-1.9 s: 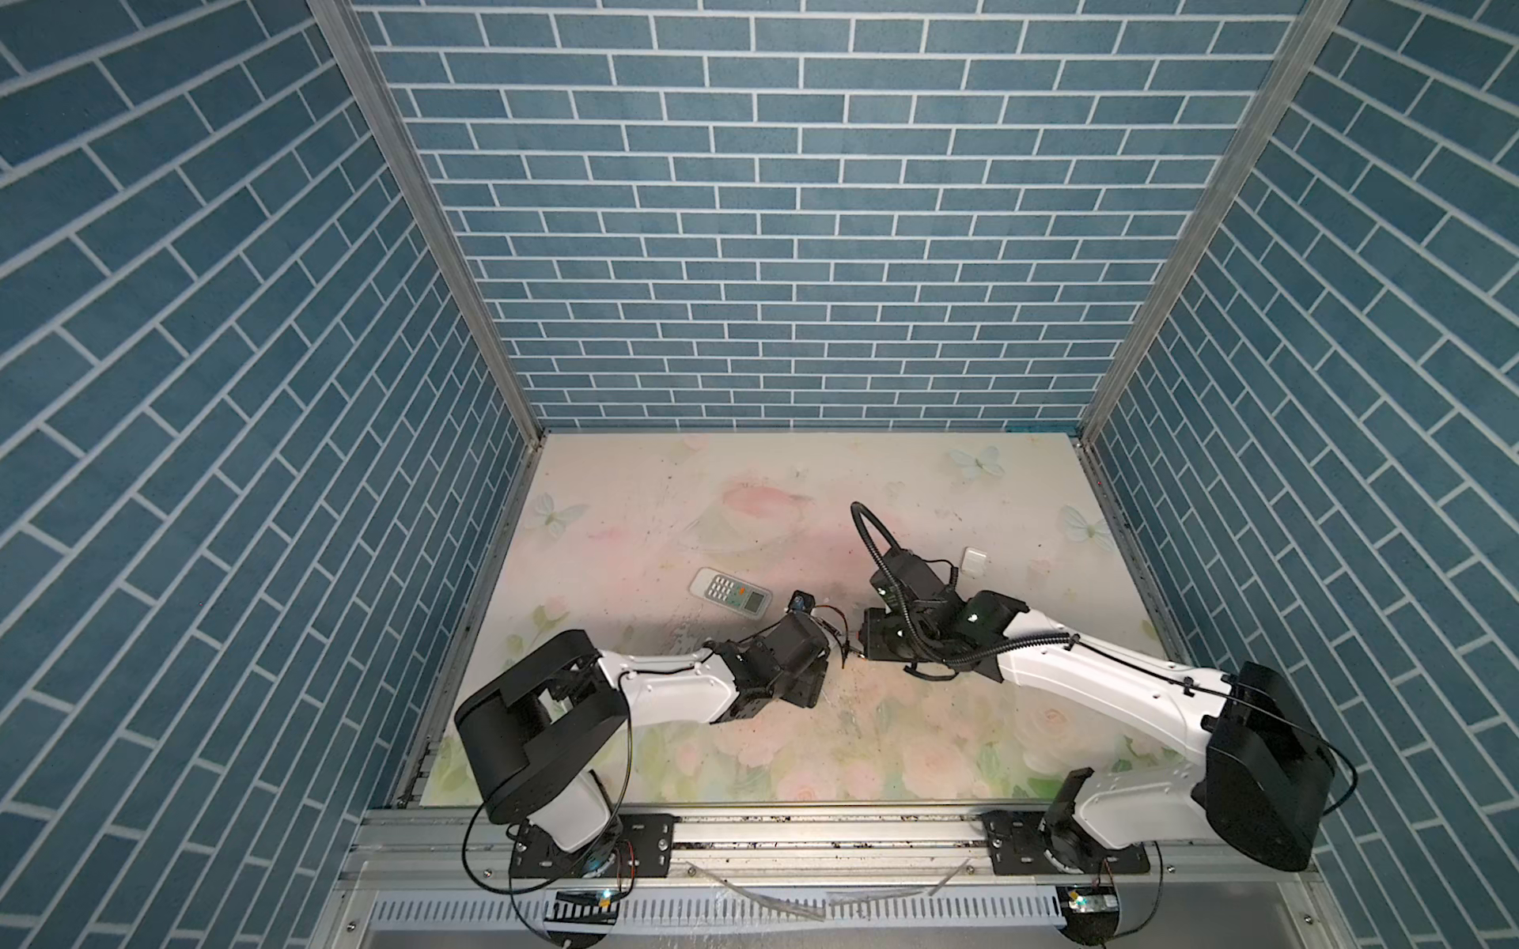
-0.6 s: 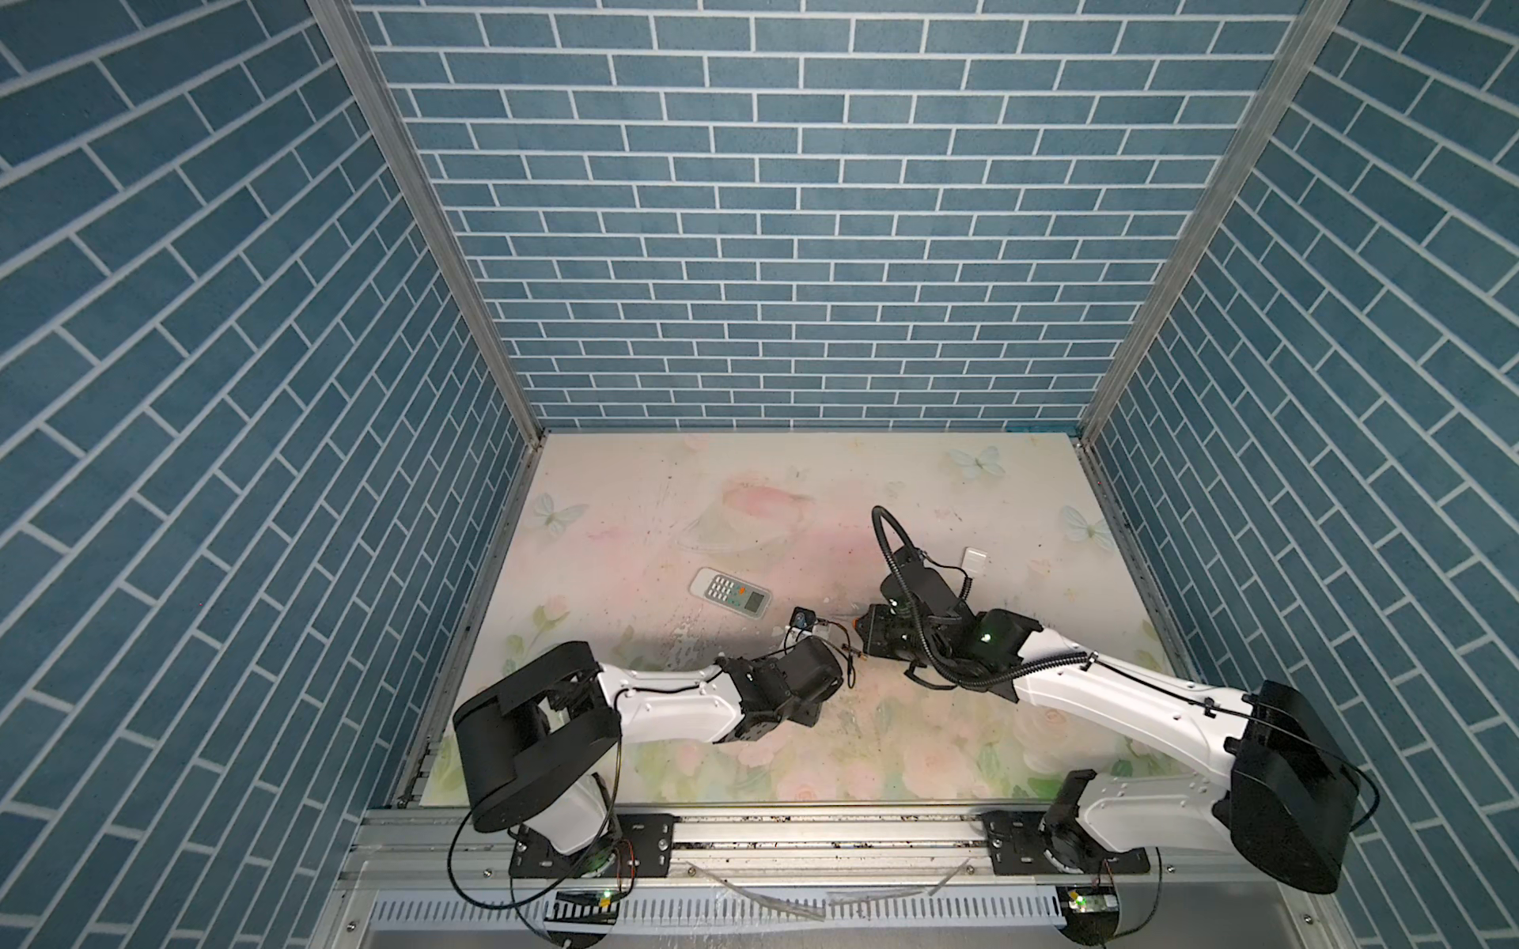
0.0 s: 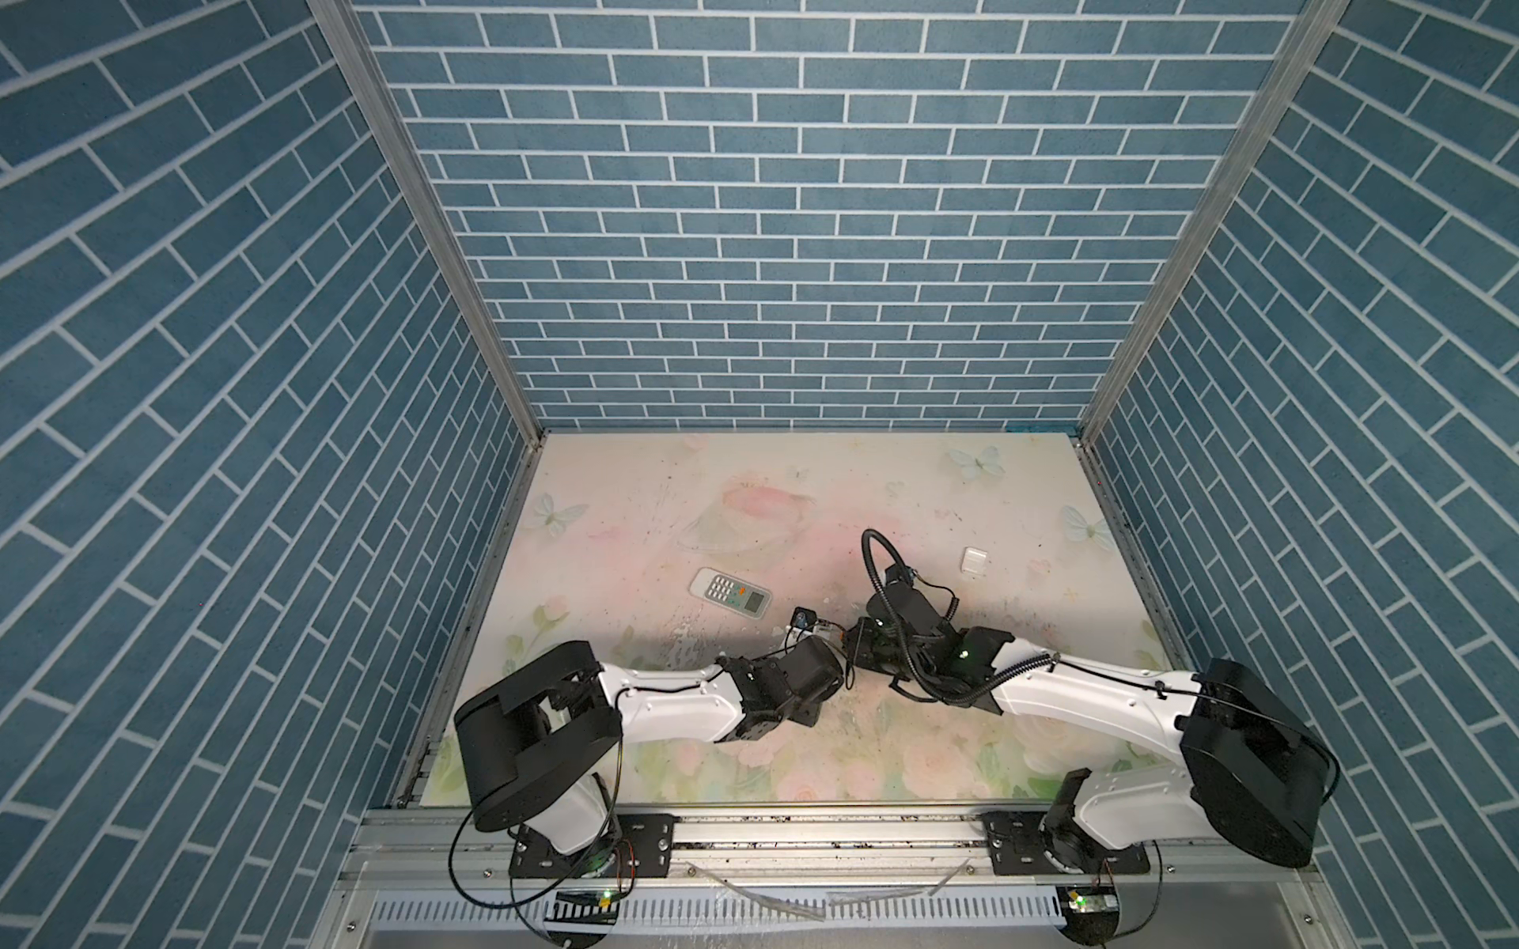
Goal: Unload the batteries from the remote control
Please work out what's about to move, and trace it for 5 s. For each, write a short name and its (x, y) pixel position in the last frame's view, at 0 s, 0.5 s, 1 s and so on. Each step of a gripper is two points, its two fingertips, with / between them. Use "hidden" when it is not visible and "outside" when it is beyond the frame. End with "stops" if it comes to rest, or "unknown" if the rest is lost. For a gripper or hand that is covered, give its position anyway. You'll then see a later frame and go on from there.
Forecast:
orange and black screwdriver: hidden hidden hidden hidden hidden hidden hidden hidden (871, 655) (907, 651) hidden
robot's right gripper: (844, 638)/(853, 641) (839, 638)/(847, 640) (832, 642)/(841, 645) (841, 653)/(850, 656) (839, 655)/(848, 658) (837, 655)/(846, 659) (834, 655)/(842, 658) (831, 654)/(839, 658) (845, 658)/(853, 662) (911, 642)/(919, 646) (924, 642)/(933, 646)

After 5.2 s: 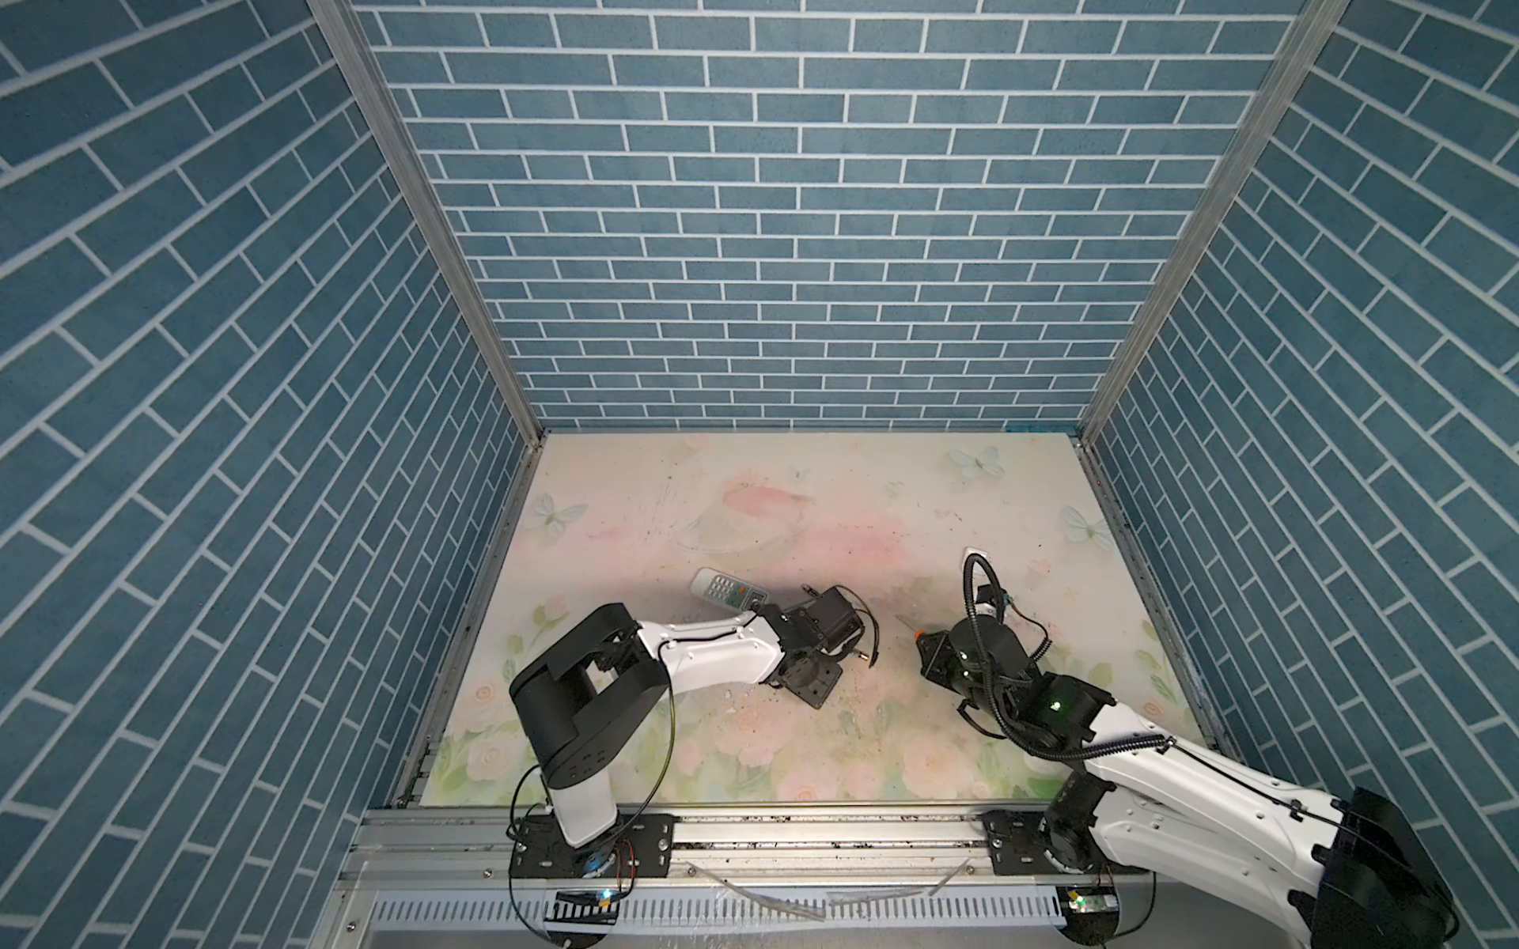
robot's left gripper: (793, 669)/(822, 690) (815, 642)/(841, 663) (812, 621)/(844, 643) (795, 629)/(831, 646) (772, 627)/(812, 642) (758, 632)/(798, 645) (734, 627)/(778, 637) (712, 626)/(750, 629) (691, 638)/(729, 645) (709, 601)/(748, 614) (728, 573)/(767, 588)
robot's right gripper: (920, 640)/(929, 644) (921, 629)/(929, 633) (922, 622)/(930, 627) (907, 599)/(915, 604) (897, 592)/(905, 595) (890, 608)/(902, 613) (890, 612)/(912, 619) (909, 605)/(923, 607) (914, 591)/(928, 593) (935, 576)/(950, 580) (953, 568)/(967, 572)

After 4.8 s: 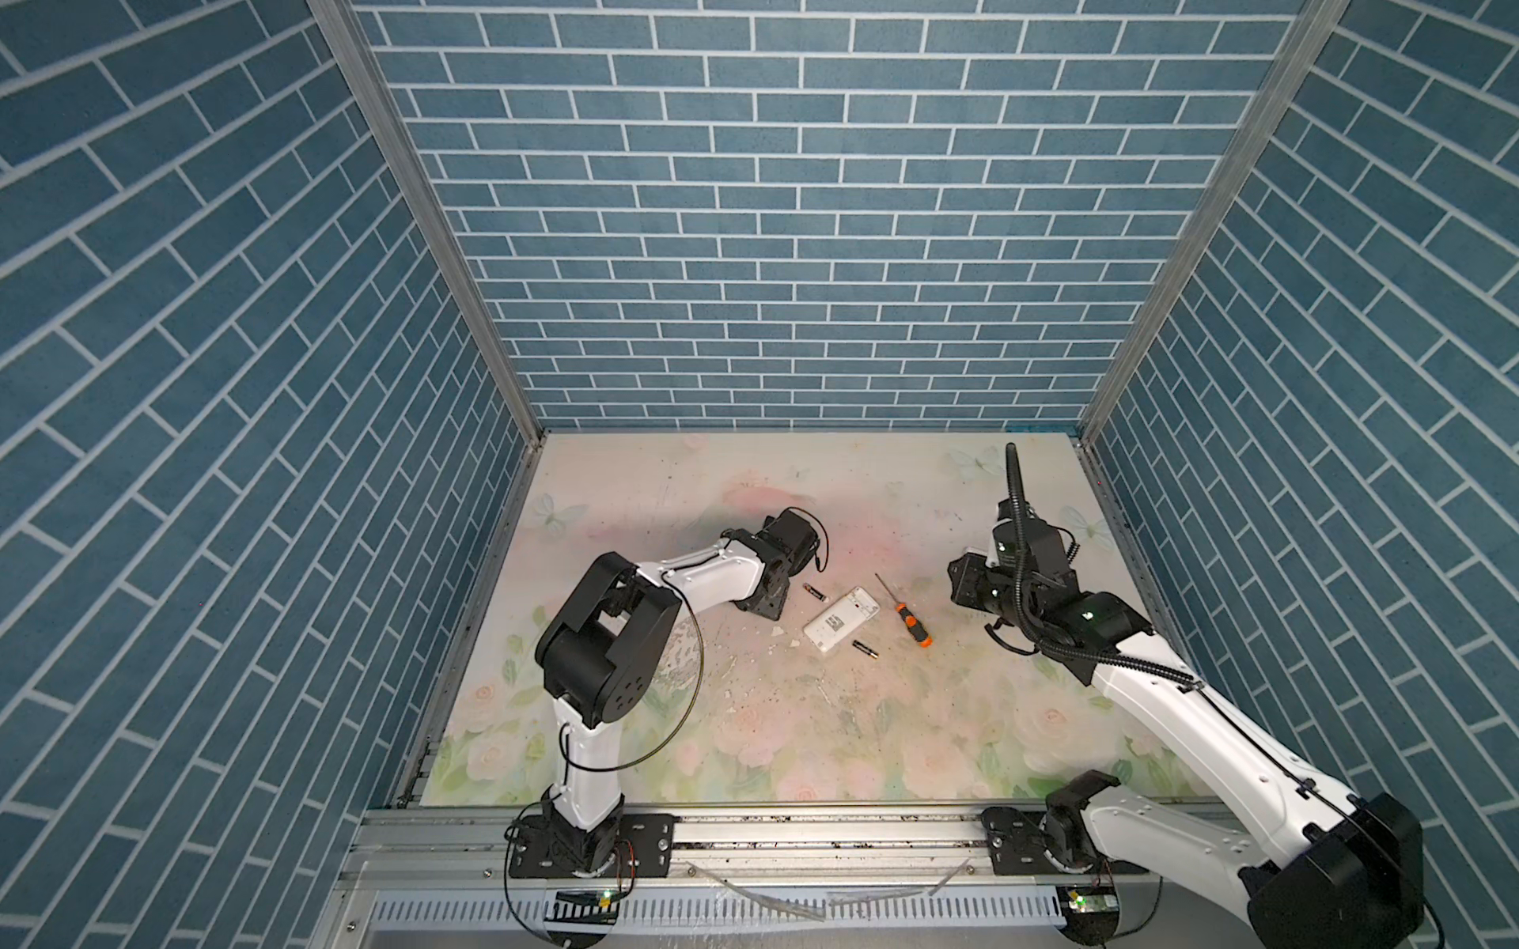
robot's left gripper: (724, 585)/(763, 600) (712, 556)/(753, 570) (710, 553)/(750, 565) (718, 559)/(759, 573) (714, 568)/(754, 585) (711, 557)/(751, 574) (697, 558)/(735, 568) (699, 565)/(734, 572) (702, 569)/(731, 574) (716, 591)/(746, 586) (743, 575)/(767, 560)
robot's right gripper: (951, 566)/(965, 570) (954, 572)/(966, 575) (956, 571)/(967, 574) (951, 571)/(962, 575) (947, 569)/(957, 572) (945, 569)/(954, 572) (946, 570)/(953, 573) (948, 572)/(955, 575) (943, 577)/(950, 579) (864, 584)/(882, 586) (801, 583)/(820, 583)

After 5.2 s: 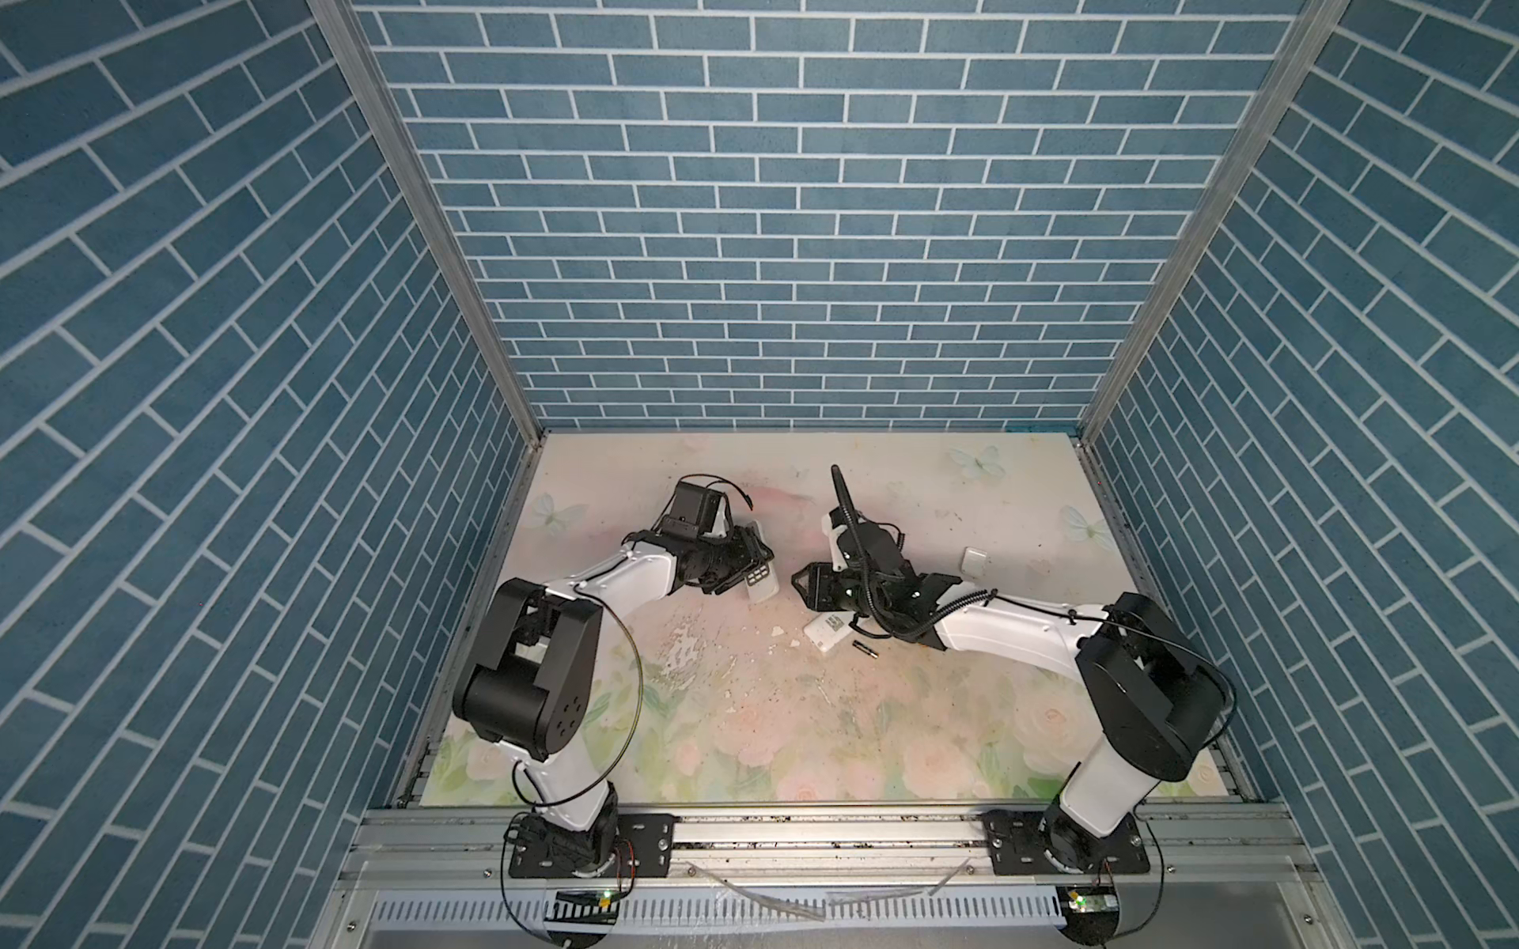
robot's left gripper: (748, 571)/(771, 555) (760, 571)/(782, 553) (764, 565)/(785, 547) (765, 563)/(785, 545) (749, 547)/(775, 523) (738, 539)/(765, 512) (741, 558)/(764, 528) (751, 570)/(764, 548) (756, 568)/(762, 557) (755, 565)/(759, 556) (750, 548)/(753, 540)
robot's right gripper: (791, 581)/(810, 580) (774, 574)/(793, 574) (768, 576)/(782, 576) (766, 571)/(773, 571) (769, 574)/(776, 573) (795, 589)/(802, 585) (802, 588)/(809, 582) (789, 587)/(794, 579) (782, 584)/(786, 575) (781, 581)/(785, 573) (779, 579)/(792, 553)

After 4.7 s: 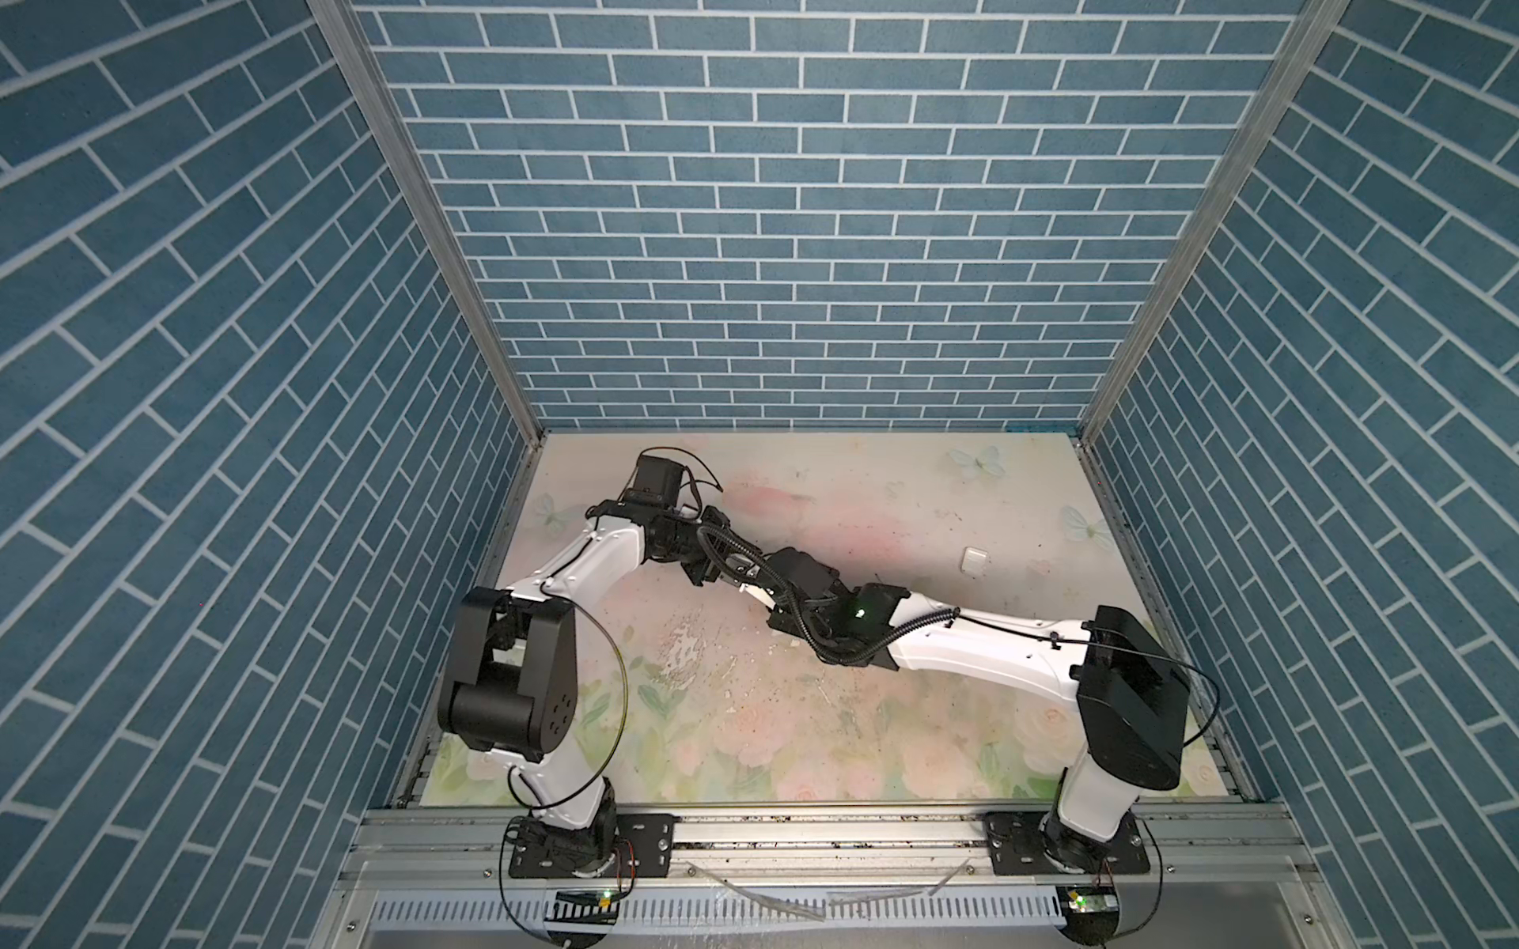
white remote with grey keypad: (745, 567) (745, 550) (751, 498) (766, 490) (771, 492) stops
robot's left gripper: (755, 559)/(759, 551) (741, 536)/(744, 529) (733, 483)/(732, 476) (751, 479)/(750, 474) stops
robot's right gripper: (779, 583)/(787, 565) (784, 576)/(801, 549) (825, 537)/(852, 528) (828, 493)/(854, 496) (805, 486)/(827, 494) (794, 490)/(813, 499) stops

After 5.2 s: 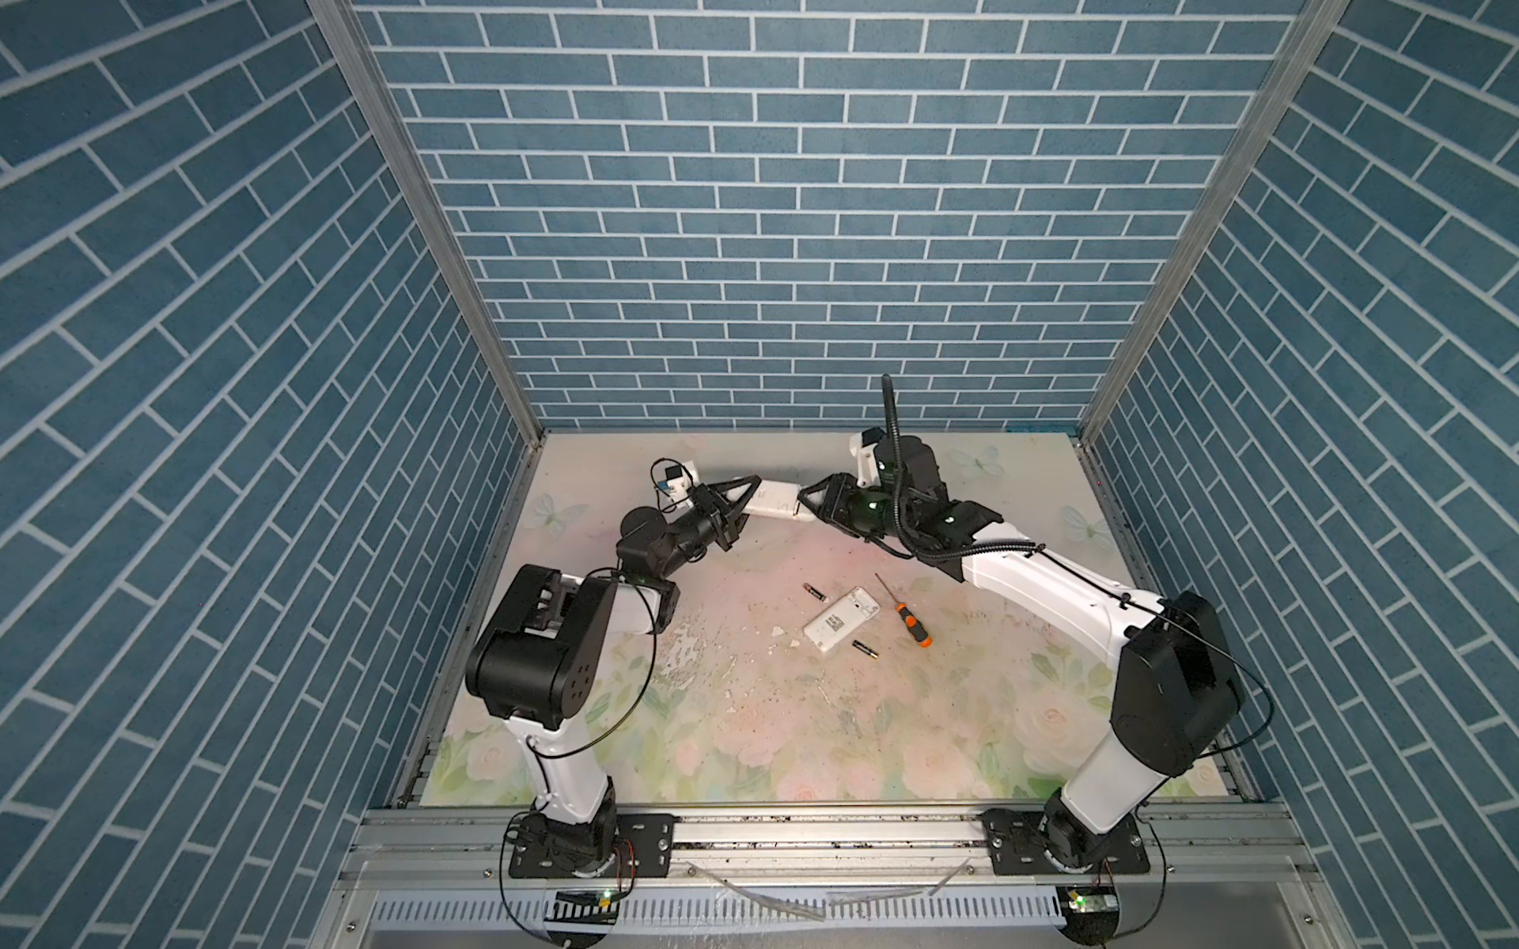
white remote with grey keypad: (778, 501) (778, 501) (778, 502) (778, 503) (778, 505) (778, 505) (778, 505) (774, 504) (774, 513) (774, 521) (770, 551)
robot's left gripper: (760, 484)/(759, 479) (761, 486)/(759, 480) (761, 487)/(760, 481) (762, 488)/(761, 483) (762, 489)/(760, 483) (761, 489)/(760, 484) (760, 489)/(758, 484) (758, 489)/(757, 483) (758, 489)/(757, 484) (758, 491)/(757, 486) (752, 548)/(753, 543)
robot's right gripper: (800, 494)/(815, 502) (799, 496)/(811, 504) (801, 499)/(811, 507) (804, 499)/(815, 508) (807, 499)/(817, 508) (808, 499)/(818, 509) (808, 500)/(817, 509) (811, 501)/(817, 507) (810, 496)/(812, 498) (801, 484)/(802, 486) (895, 501)/(898, 503)

